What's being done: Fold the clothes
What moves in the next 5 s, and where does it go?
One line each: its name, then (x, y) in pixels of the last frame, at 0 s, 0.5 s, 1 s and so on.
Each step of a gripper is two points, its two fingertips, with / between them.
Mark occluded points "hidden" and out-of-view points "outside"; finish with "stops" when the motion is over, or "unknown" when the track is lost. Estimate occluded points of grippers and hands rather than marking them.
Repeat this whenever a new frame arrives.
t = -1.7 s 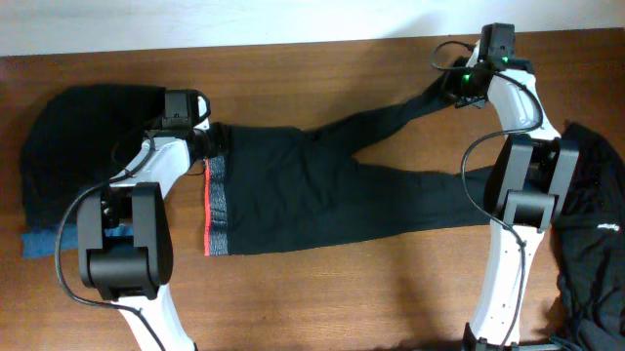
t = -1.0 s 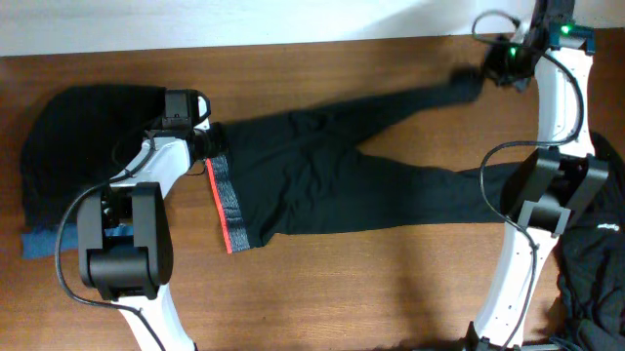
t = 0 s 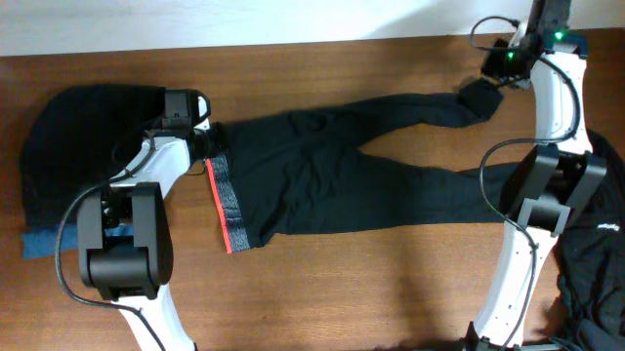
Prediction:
robot's right gripper: (482, 66)/(495, 72) (470, 78)/(491, 82) (454, 95)/(475, 97) (466, 91)/(466, 91) (513, 41)/(513, 41) (519, 121)/(520, 122) (517, 120)/(530, 129) (524, 85)/(554, 100) (492, 90)/(528, 103) (494, 96)/(500, 98) (512, 83)/(512, 83)

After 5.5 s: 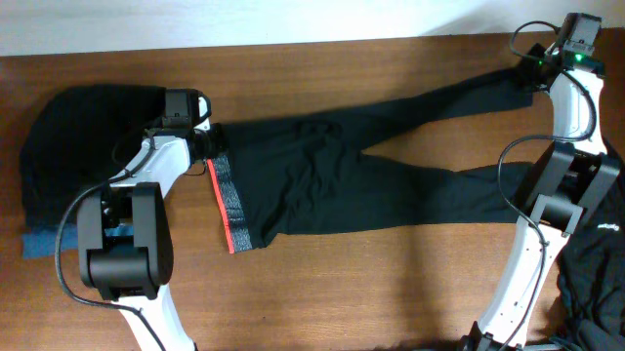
robot's right gripper: (529, 69)/(531, 70) (525, 69)/(545, 85) (508, 104)/(537, 120) (520, 111)/(521, 112) (516, 110)/(520, 113) (516, 103)/(532, 112) (518, 113)/(518, 113) (539, 43)/(540, 43) (516, 64)/(540, 81) (506, 78)/(522, 87) (472, 91)/(488, 98)

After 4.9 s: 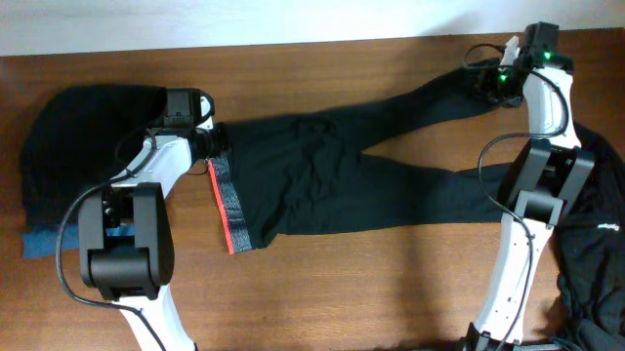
robot's left gripper: (213, 144)/(229, 140) (211, 130)/(227, 126) (206, 122)/(222, 119) (189, 118)/(221, 115) (189, 150)/(234, 144) (197, 170)/(241, 162) (217, 193)/(261, 189) (225, 228)/(267, 225) (225, 242)/(267, 238) (244, 241)/(247, 240) (233, 241)/(233, 241)
robot's right gripper: (471, 90)/(487, 97) (489, 99)/(504, 108) (495, 101)/(514, 112) (507, 98)/(536, 115) (522, 103)/(561, 123) (524, 139)/(571, 162) (501, 195)/(544, 219) (486, 215)/(527, 240) stops

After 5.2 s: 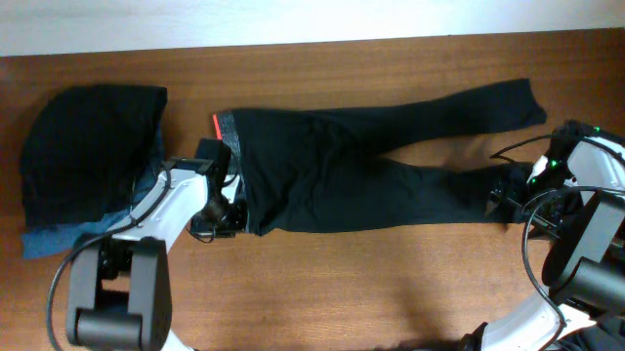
black leggings with red-trimmed waistband: (355, 165) (353, 164) (353, 164) (353, 164) (353, 159) (353, 153) (353, 153) (352, 159) (350, 155) (373, 131) (374, 129)
robot's left gripper: (233, 234)/(233, 234) (216, 224)/(216, 224) (216, 223)/(216, 223) (216, 223)/(216, 223) (210, 215)/(210, 215) (192, 204)/(192, 204) (192, 202)/(192, 202) (191, 202)/(191, 202) (190, 197)/(190, 197) (179, 136)/(179, 136) (178, 130)/(178, 130)
robot's right gripper: (487, 213)/(527, 237) (499, 199)/(537, 225) (505, 192)/(543, 217) (515, 209)/(522, 214) (521, 211)/(522, 212) (530, 197)/(531, 198) (532, 199)/(537, 202) (539, 202)/(540, 203) (544, 191)/(544, 191) (577, 137)/(577, 137) (572, 131)/(573, 131)

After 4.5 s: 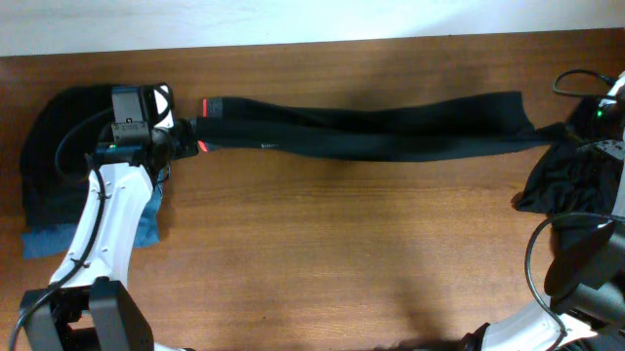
black leggings with red-trimmed waistband: (375, 130) (374, 129) (368, 133) (364, 132) (360, 129) stops
robot's left gripper: (179, 135)/(179, 135) (178, 130)/(178, 130) (187, 121)/(187, 121) (184, 110)/(184, 110) (194, 105)/(194, 105) (167, 118)/(208, 107) (154, 106)/(200, 96) (175, 125)/(213, 117) (194, 112)/(227, 106) (200, 108)/(227, 104) (216, 115)/(222, 114)
robot's right gripper: (577, 136)/(577, 136) (571, 130)/(571, 130) (549, 129)/(549, 129) (540, 123)/(540, 123) (518, 111)/(518, 111) (509, 110)/(527, 124) (538, 97)/(568, 118) (508, 107)/(542, 123) (503, 107)/(536, 121) stops

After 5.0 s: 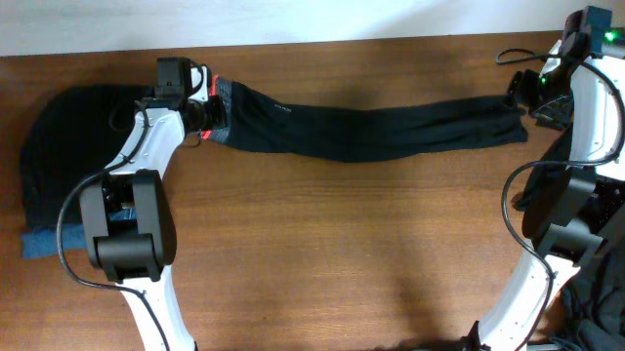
black leggings with red-trimmed waistband: (356, 127) (358, 130) (355, 129) (356, 129) (356, 129) (356, 129) (354, 132) (351, 136) (335, 138) stops
robot's left gripper: (216, 115)/(222, 114) (222, 135)/(231, 132) (199, 103)/(216, 98) (200, 116)/(217, 111) (203, 121)/(221, 115) (204, 114)/(222, 108) (212, 134)/(225, 129) (207, 153)/(211, 151) (187, 155)/(190, 153) stops
robot's right gripper: (503, 108)/(536, 122) (503, 109)/(536, 123) (502, 109)/(535, 124) (502, 110)/(535, 125) (502, 110)/(535, 125) (502, 110)/(535, 124) (502, 110)/(535, 125) (503, 110)/(536, 124) (500, 116)/(531, 127) (486, 103)/(517, 107) (489, 116)/(516, 117)

